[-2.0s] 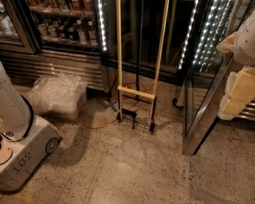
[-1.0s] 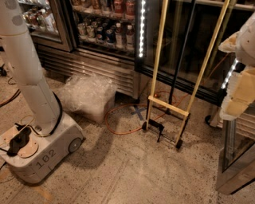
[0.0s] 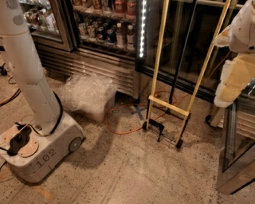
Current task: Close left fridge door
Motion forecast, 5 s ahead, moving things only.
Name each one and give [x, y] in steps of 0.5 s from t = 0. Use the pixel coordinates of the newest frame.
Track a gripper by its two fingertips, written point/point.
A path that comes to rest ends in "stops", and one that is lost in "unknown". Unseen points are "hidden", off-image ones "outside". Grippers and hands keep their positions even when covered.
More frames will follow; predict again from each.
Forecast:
steel-framed glass fridge door: [241, 126] [241, 126] [241, 126] [241, 126] [241, 126] [232, 101] [222, 78] [210, 68] [193, 62] [189, 59] [190, 61]
robot gripper with yellow fingers: [214, 43]/[219, 105] [202, 31]/[201, 78] [198, 23]/[193, 64] [196, 25]/[190, 63] [190, 42]/[186, 78] [189, 42]/[185, 78] [189, 42]/[184, 78] [188, 42]/[184, 78] [186, 42]/[182, 78] [182, 42]/[178, 78] [188, 42]/[184, 78]

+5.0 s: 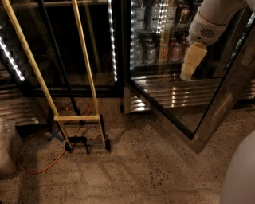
steel-framed glass fridge door: [190, 61] [192, 61] [192, 62] [192, 63] [191, 64] [192, 65] [192, 65] [192, 66] [192, 67] [190, 65] [187, 63]

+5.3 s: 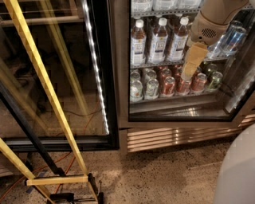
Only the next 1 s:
steel-framed glass fridge door: [186, 62] [169, 60] [175, 62]

